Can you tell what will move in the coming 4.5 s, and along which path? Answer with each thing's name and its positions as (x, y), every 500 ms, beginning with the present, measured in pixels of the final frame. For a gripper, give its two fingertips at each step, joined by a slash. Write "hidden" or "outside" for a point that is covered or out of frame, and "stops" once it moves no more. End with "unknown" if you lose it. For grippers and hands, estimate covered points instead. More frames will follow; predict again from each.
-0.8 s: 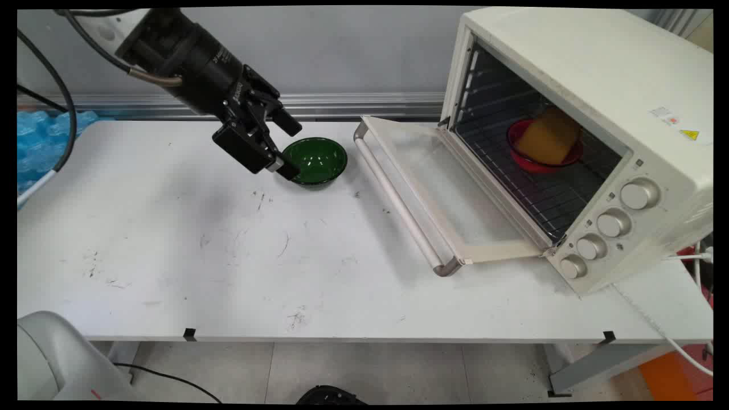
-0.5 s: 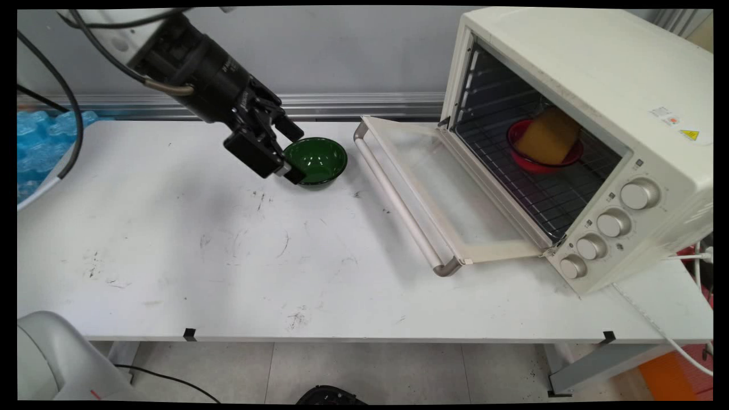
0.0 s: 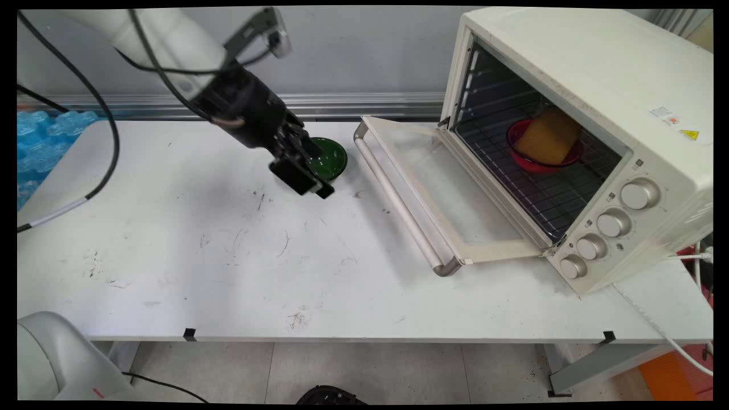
oven door with glass window: (445, 190) (445, 190) (445, 190) (445, 190) (446, 190) (448, 187) (451, 185) (455, 180) (466, 166) (487, 148)
black robot gripper: (329, 192)/(319, 153) (358, 204)/(343, 168) (372, 212)/(357, 177) (384, 216)/(371, 188) (390, 210)/(387, 204) (396, 203)/(393, 198) (401, 197)/(398, 192) (408, 187)/(406, 182) (424, 167)/(421, 163) (452, 140)/(449, 135)

